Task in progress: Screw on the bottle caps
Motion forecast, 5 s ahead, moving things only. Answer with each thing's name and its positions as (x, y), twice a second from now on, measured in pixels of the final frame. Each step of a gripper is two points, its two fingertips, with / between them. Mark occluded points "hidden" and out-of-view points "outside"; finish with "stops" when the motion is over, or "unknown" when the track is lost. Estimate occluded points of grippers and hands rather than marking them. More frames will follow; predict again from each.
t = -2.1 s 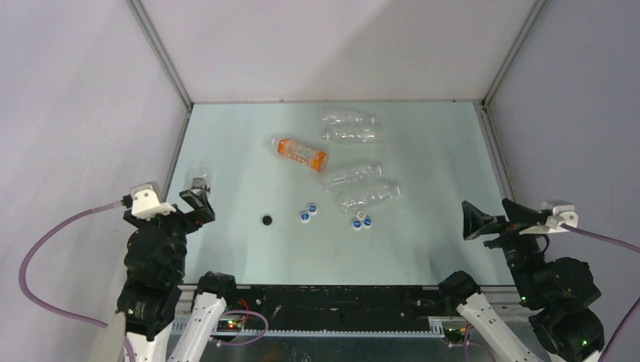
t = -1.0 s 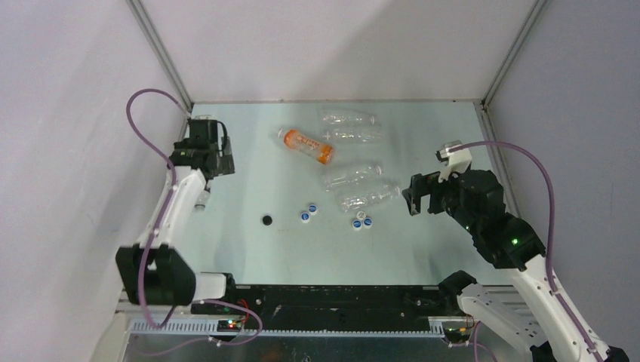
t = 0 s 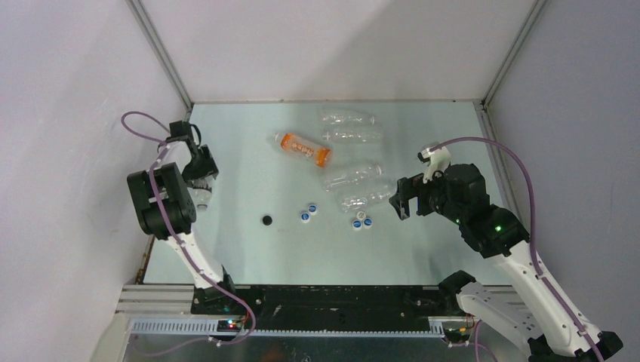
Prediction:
clear bottle with black label: (202, 187) (227, 194) (257, 202) (284, 207) (292, 193) (297, 187) (299, 181) (300, 181) (301, 181) (307, 178) (322, 173)
black bottle cap: (267, 220) hidden hidden hidden (295, 217) stops
robot's left gripper: (195, 186)/(214, 178) (225, 202)/(239, 196) (265, 212)/(279, 206) (279, 205)/(290, 195) (286, 193)/(292, 179) (294, 188)/(296, 173) (297, 182)/(298, 168) (300, 182)/(301, 167) (300, 182)/(301, 168) (297, 186)/(303, 164) (273, 171)/(301, 181)
robot's right gripper: (391, 199)/(419, 186) (392, 201)/(420, 188) (395, 203)/(423, 190) (377, 206)/(402, 190) (328, 215)/(348, 190) (310, 208)/(329, 188) (310, 203)/(321, 191) (311, 201)/(320, 192) (313, 198)/(323, 188) (317, 193)/(325, 187) (339, 186)/(346, 180)

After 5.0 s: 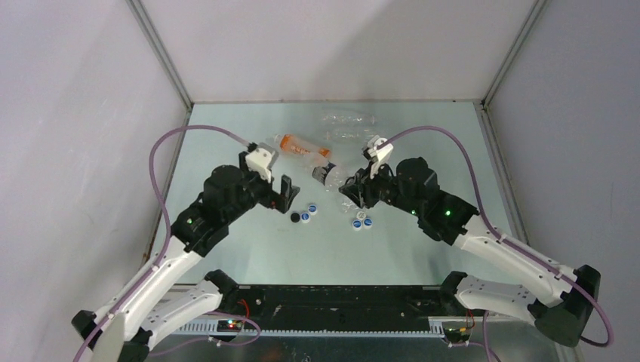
clear bottle with black label: (324, 173) (322, 194) (316, 207) (314, 211) (310, 214) (308, 214) (297, 207) (262, 191) (251, 188) (253, 188) (257, 187)
robot's left gripper: (272, 172)/(299, 188) (290, 182)/(303, 214) (302, 189)/(311, 222) (309, 196)/(314, 224) (310, 207)/(313, 228) (309, 210)/(313, 229) (289, 204)/(300, 220) (253, 191)/(271, 200) stops
robot's right gripper: (341, 187)/(348, 181) (341, 205)/(346, 198) (338, 214)/(341, 206) (335, 218)/(338, 210) (331, 221)/(333, 213) (328, 220)/(334, 207) (334, 189)/(352, 172) (302, 207)/(316, 191) (287, 217)/(296, 202) (292, 223)/(298, 212) (294, 222)/(298, 215)

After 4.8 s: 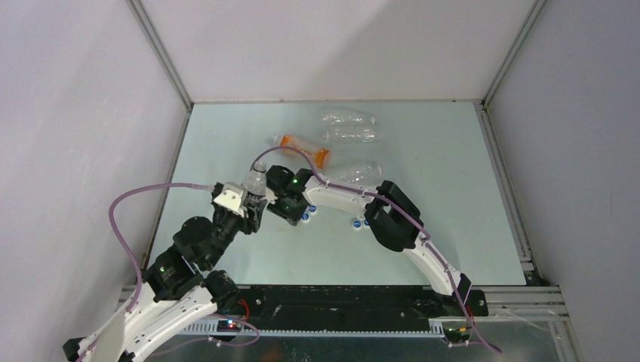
clear bottle with black label: (254, 187) (267, 188) (282, 189) (304, 193) (314, 197) (316, 200) (318, 201) (321, 201) (320, 198) (318, 196) (321, 191)
black bottle cap: (295, 217) (312, 202) (332, 185) (352, 180) (350, 187) (343, 192) (341, 194) (343, 193) (341, 188) (338, 185) (341, 178)
robot's left gripper: (248, 190)/(266, 199) (258, 193)/(275, 205) (276, 186)/(290, 201) (305, 185)/(310, 204) (314, 190)/(315, 211) (318, 195)/(318, 216) (319, 198)/(318, 218) (324, 200)/(322, 219) (322, 195)/(323, 215) (322, 191)/(328, 210) (322, 182)/(332, 200)
robot's right gripper: (294, 222)/(297, 215) (300, 222)/(304, 216) (329, 187)/(333, 181) (353, 182)/(355, 173) (351, 192)/(351, 181) (343, 196)/(343, 185) (342, 200)/(340, 189) (344, 199)/(342, 188) (340, 194)/(339, 183) (338, 189)/(340, 182) (340, 178)/(346, 176)

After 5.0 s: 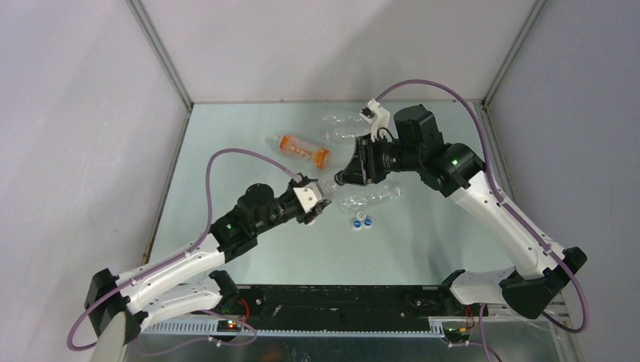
clear bottle with black label: (321, 191) (322, 189) (321, 186) (329, 197) (328, 209) (327, 209) (327, 208) (324, 194) (327, 190) (328, 199) (327, 210)
black bottle cap: (341, 178) (340, 176) (335, 172) (346, 187) (347, 201) (347, 201) (346, 201) (345, 183) (348, 180) (349, 195) (348, 206)
robot's left gripper: (322, 183)/(332, 201) (323, 180)/(335, 196) (320, 180)/(331, 196) (330, 190)/(333, 210) (331, 208)/(329, 227) (331, 209)/(328, 229) (331, 208)/(328, 228) (322, 184)/(329, 203) (321, 172)/(329, 190) (328, 195)/(327, 215) (329, 210)/(325, 229)
robot's right gripper: (339, 179)/(345, 176) (340, 174)/(349, 173) (345, 172)/(363, 160) (360, 198)/(367, 158) (356, 204)/(354, 179) (350, 212)/(346, 189) (347, 205)/(346, 196) (345, 187)/(349, 182) (344, 175)/(355, 171) (356, 206)/(359, 178) (352, 217)/(349, 195)

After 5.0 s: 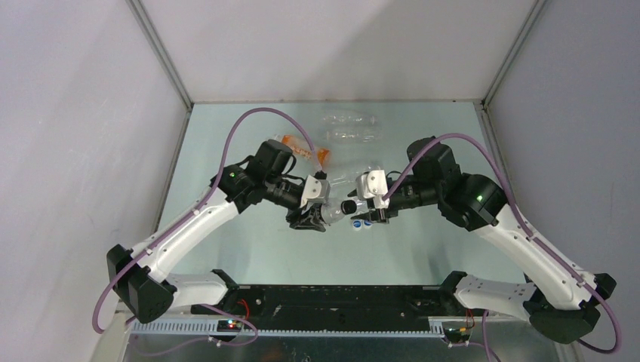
clear bottle with black label: (327, 211) (323, 203) (323, 193) (321, 193) (328, 207) (330, 206) (330, 200) (329, 196) (327, 197) (332, 203) (334, 202)
black bottle cap: (348, 207) (344, 201) (343, 186) (342, 185) (350, 202) (351, 200) (349, 192) (348, 187) (349, 193) (356, 202) (358, 201)
robot's left gripper: (330, 210)/(326, 229) (328, 200)/(327, 221) (314, 173)/(321, 190) (315, 179)/(321, 198) (332, 204)/(330, 224) (337, 205)/(334, 225) (333, 196)/(334, 216) (327, 179)/(333, 198) (325, 189)/(329, 209) (335, 200)/(335, 221) (337, 200)/(337, 221)
robot's right gripper: (351, 216)/(348, 197) (344, 206)/(344, 195) (340, 187)/(347, 186) (349, 188)/(360, 169) (359, 211)/(360, 183) (352, 214)/(351, 196) (346, 201)/(348, 190) (344, 179)/(346, 177) (364, 195)/(369, 178) (362, 213)/(362, 192) (358, 209)/(358, 197)

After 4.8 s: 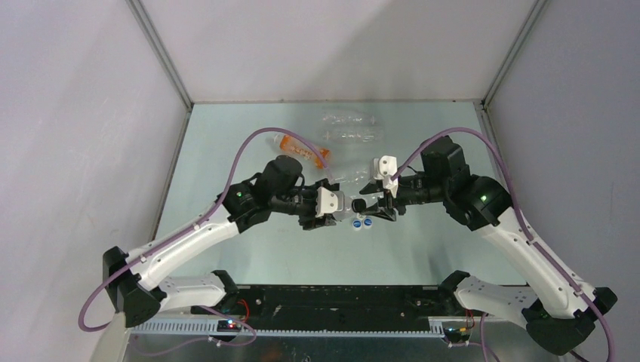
black bottle cap: (358, 205) (357, 195) (359, 188) (360, 193) (362, 206) (364, 209) (364, 208) (358, 196) (357, 191) (357, 186) (353, 185)
robot's left gripper: (336, 202)/(336, 223) (337, 194)/(338, 215) (333, 174)/(340, 193) (332, 186)/(336, 206) (340, 202)/(339, 223) (343, 206)/(341, 227) (343, 206)/(342, 226) (333, 182)/(340, 201) (331, 178)/(341, 195) (344, 189)/(353, 207) (346, 186)/(357, 203)
robot's right gripper: (360, 211)/(360, 193) (357, 203)/(357, 192) (357, 186)/(362, 181) (371, 195)/(377, 180) (371, 216)/(372, 195) (367, 216)/(366, 198) (363, 214)/(363, 202) (357, 194)/(362, 189) (358, 178)/(369, 171) (350, 182)/(363, 170) (349, 178)/(356, 172)

